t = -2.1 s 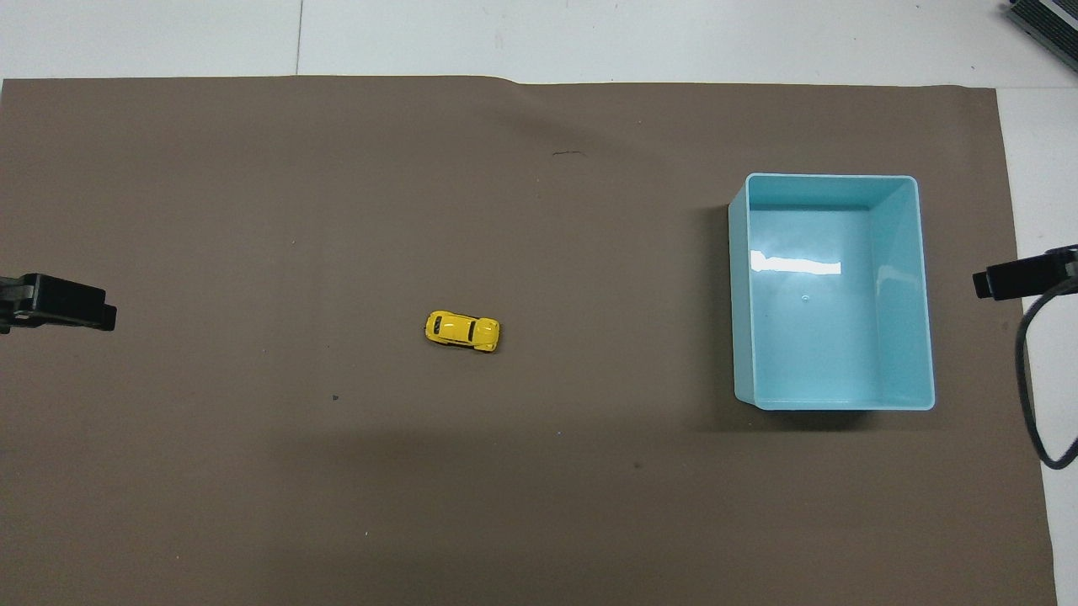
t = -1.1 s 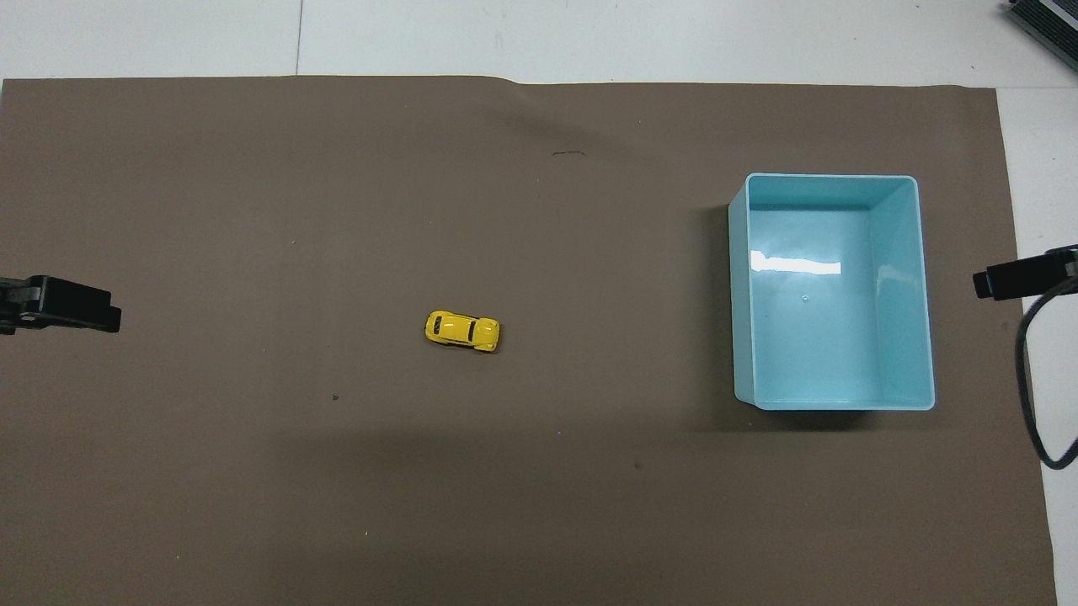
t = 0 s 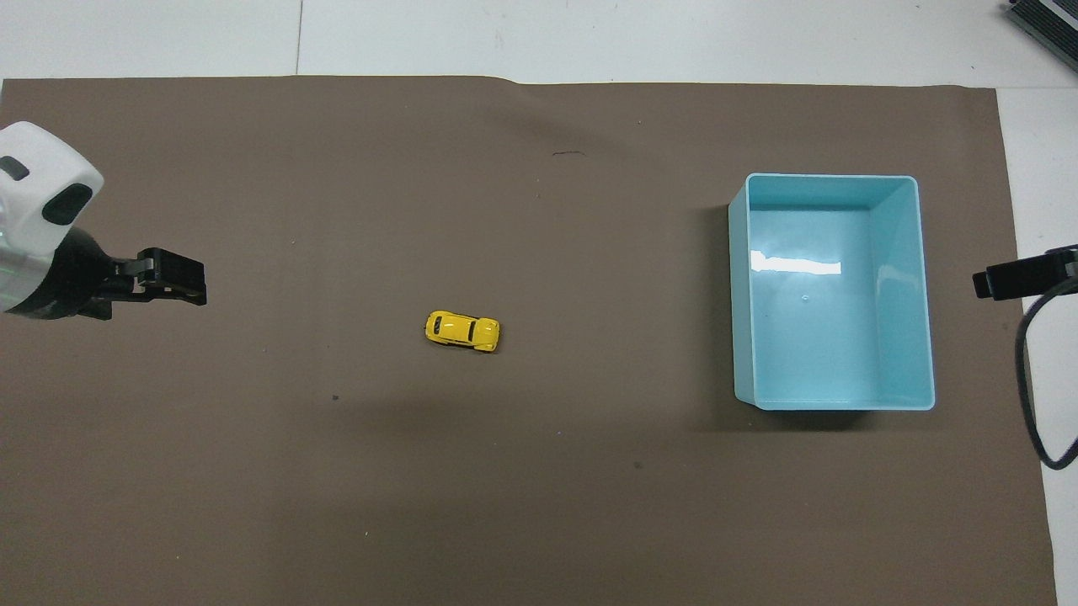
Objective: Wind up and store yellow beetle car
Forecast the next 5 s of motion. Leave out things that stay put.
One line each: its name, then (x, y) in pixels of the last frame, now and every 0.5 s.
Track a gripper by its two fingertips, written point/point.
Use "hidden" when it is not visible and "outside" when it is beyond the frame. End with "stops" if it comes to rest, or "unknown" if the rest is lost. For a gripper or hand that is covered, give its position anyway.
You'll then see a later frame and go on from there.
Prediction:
yellow beetle toy car: (461, 332) (461, 332) (461, 332) (461, 332) (461, 332) (461, 332) (461, 332) (462, 330) (463, 325) (454, 321) (418, 316)
robot's left gripper: (184, 294)/(94, 307) (222, 283)/(141, 313) (297, 270)/(232, 315) (363, 255)/(333, 319) (400, 254)/(398, 319) (444, 287)/(443, 348) (452, 295)/(454, 354) (454, 309)/(455, 341) (454, 307)/(457, 336) (446, 304)/(451, 333) (407, 297)/(413, 325)

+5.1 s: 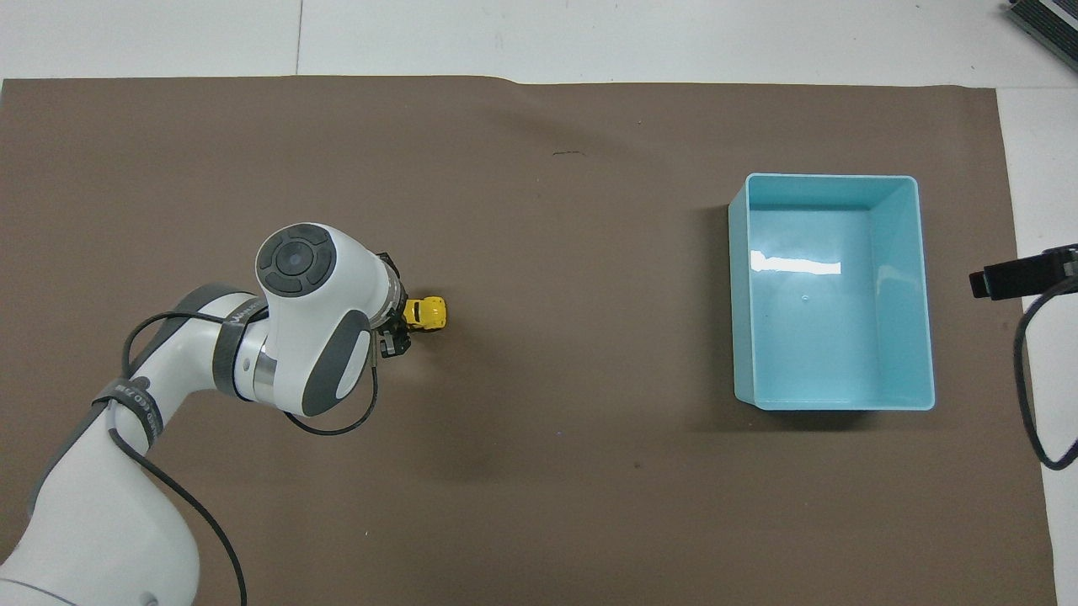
yellow beetle toy car: (409, 315) (394, 315) (434, 312) (584, 302) (656, 295) (687, 291) stops
robot's left gripper: (401, 297)/(406, 325) (379, 297)/(385, 325) (367, 279)/(375, 333) (366, 259)/(373, 318) (355, 232)/(358, 294) (343, 212)/(327, 277) (285, 220)/(243, 280) (249, 253)/(185, 296) (189, 290)/(110, 308) (141, 303)/(49, 308) (130, 329)/(33, 329)
robot's right gripper: (1076, 268)/(981, 284) (1076, 268)/(981, 284) (1076, 268)/(981, 284) (1076, 268)/(981, 284) (1075, 268)/(980, 284) (1057, 267)/(963, 285) (1038, 264)/(948, 292) (1008, 254)/(939, 313) (918, 245)/(882, 324) (839, 236)/(824, 314) (769, 244)/(768, 316)

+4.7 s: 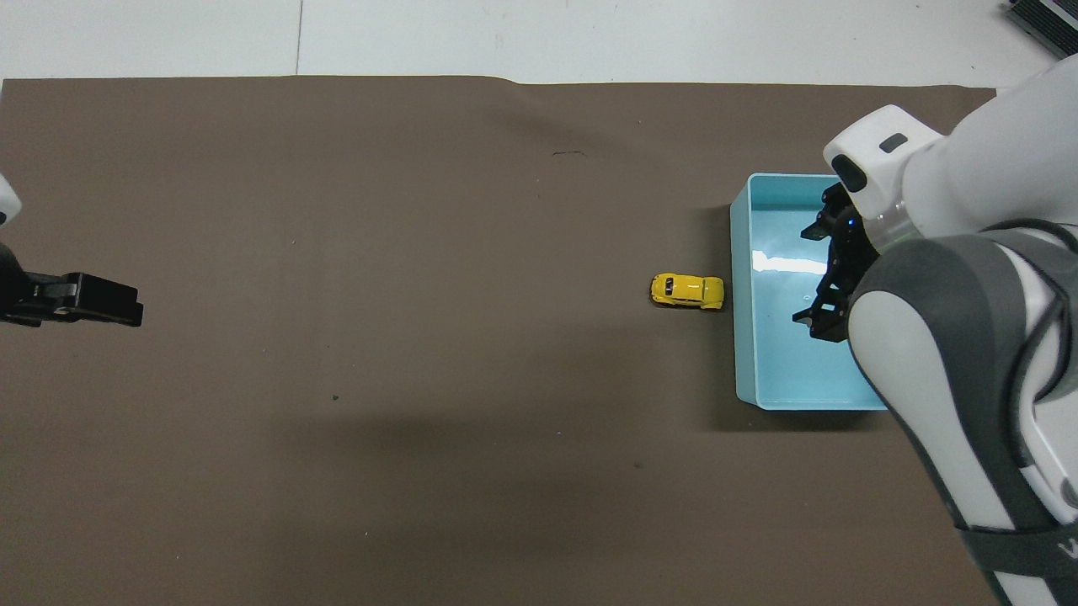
yellow beetle toy car: (687, 291) (687, 291) (687, 291) (687, 291) (687, 291) (687, 291) (687, 291) (687, 291) (673, 284) (685, 269) (739, 268)
robot's left gripper: (128, 309)/(33, 312) (129, 331)/(33, 331) (114, 315)/(14, 315) (114, 319)/(14, 318) (105, 322)/(4, 323) (95, 322)/outside stops
robot's right gripper: (811, 239)/(803, 315) (760, 243)/(761, 314) (730, 251)/(732, 317) (707, 256)/(709, 318) (691, 255)/(693, 313) (685, 256)/(686, 313) (685, 266)/(686, 313) (683, 277)/(685, 304) (664, 268)/(665, 296) (678, 251)/(679, 281) (739, 247)/(739, 280)

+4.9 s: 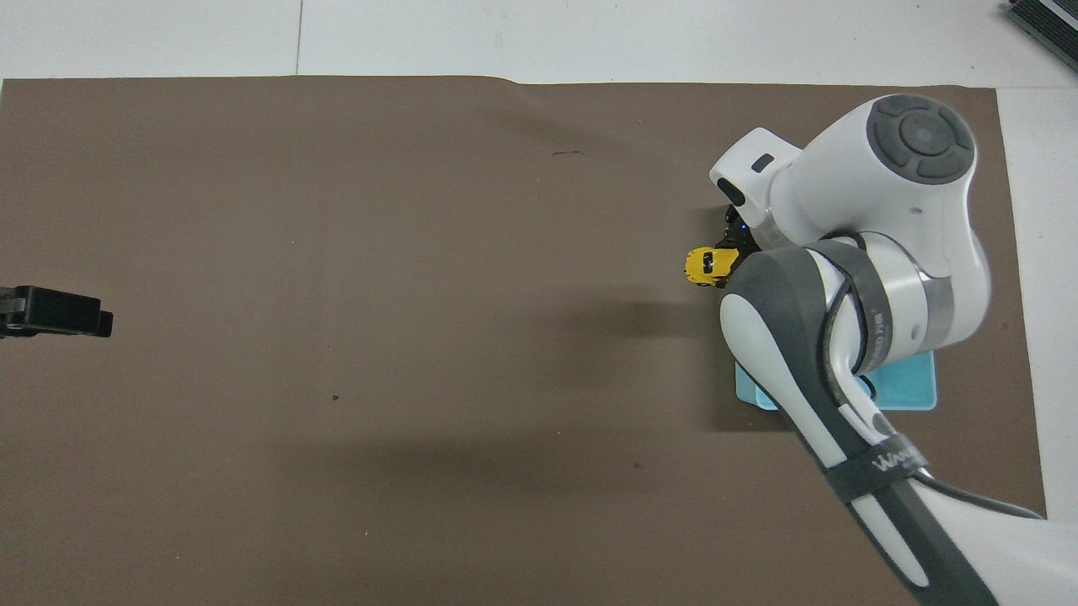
yellow beetle toy car: (726, 266) (797, 278) (838, 294) (836, 308) (826, 314) (817, 315) stops
robot's right gripper: (725, 249)/(726, 281) (810, 249)/(813, 280) (837, 282)/(840, 312) (830, 294)/(833, 324) (821, 299)/(825, 327) (812, 300)/(816, 328) (812, 300)/(816, 327) (812, 287)/(819, 342) (825, 269)/(835, 329) (841, 260)/(850, 323) (853, 246)/(859, 313)

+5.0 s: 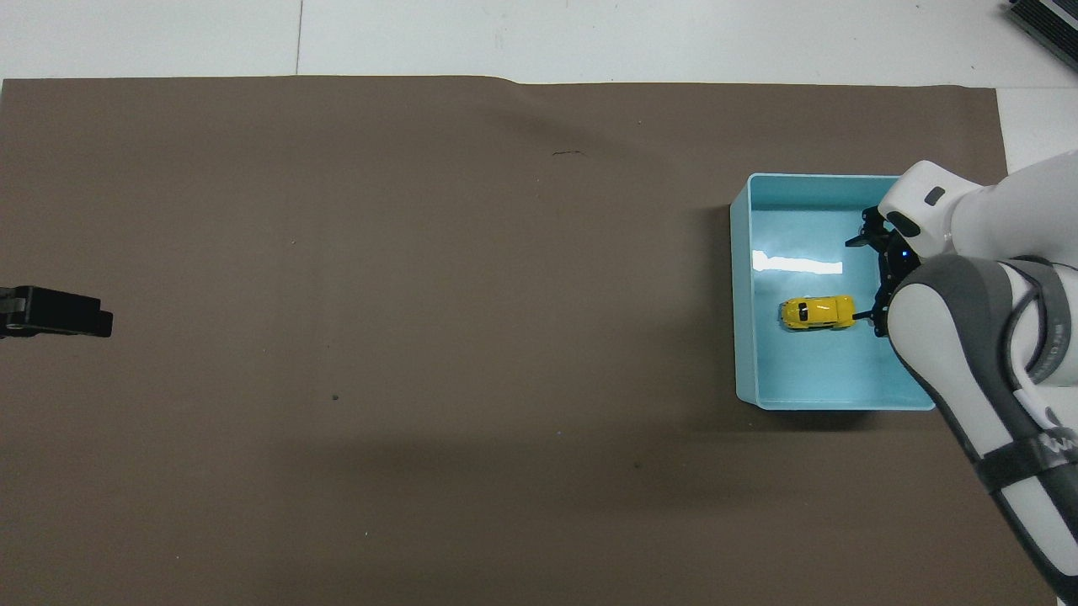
robot's right gripper: (852, 247)/(859, 313) (860, 231)/(864, 302) (878, 233)/(874, 309) (902, 236)/(878, 312) (941, 246)/(891, 313) (1001, 273)/(926, 321) (1036, 291)/(942, 304) (1041, 292)/(945, 300) (1043, 299)/(946, 296) (1066, 300)/(968, 293) (1054, 299)/(956, 294)

